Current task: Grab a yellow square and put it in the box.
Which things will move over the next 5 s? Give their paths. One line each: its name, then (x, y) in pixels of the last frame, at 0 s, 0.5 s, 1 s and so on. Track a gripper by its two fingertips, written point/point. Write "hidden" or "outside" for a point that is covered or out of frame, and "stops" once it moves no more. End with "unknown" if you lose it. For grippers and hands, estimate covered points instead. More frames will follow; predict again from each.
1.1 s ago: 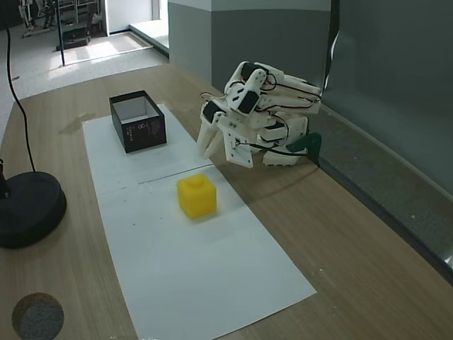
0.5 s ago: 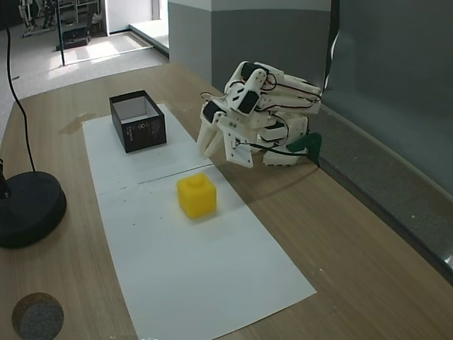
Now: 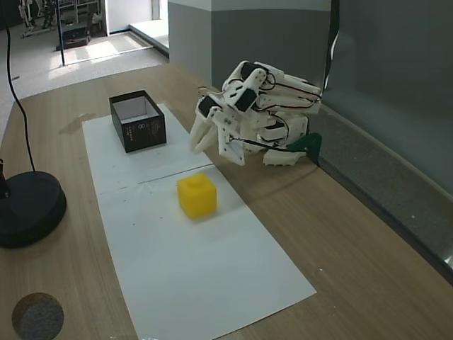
yellow block: (197, 195) (197, 195) (197, 195) (197, 195) (197, 195) (180, 182) (131, 115) (123, 91) (129, 104) (134, 117) (135, 120)
gripper: (192, 153)/(192, 153) (192, 116)/(177, 96) (205, 146)/(180, 147) (216, 175)/(189, 191) (214, 187)/(186, 205) (199, 187)/(182, 195) (117, 100)/(100, 94) (137, 97)/(123, 92) (135, 107)/(119, 102) (123, 106)/(121, 106) (159, 91)/(158, 91)

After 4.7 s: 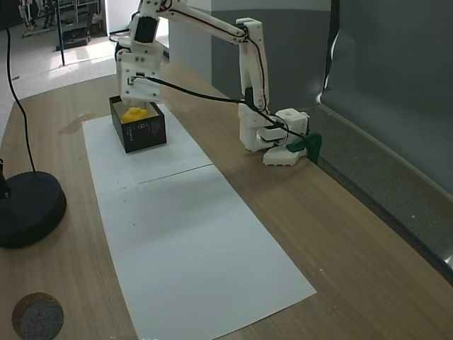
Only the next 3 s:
gripper: (130, 105)/(128, 105) (174, 101)/(173, 100) (179, 107)/(179, 107) (172, 128)/(172, 128) (178, 146)/(178, 146) (204, 159)/(204, 159) (204, 159)/(204, 159)

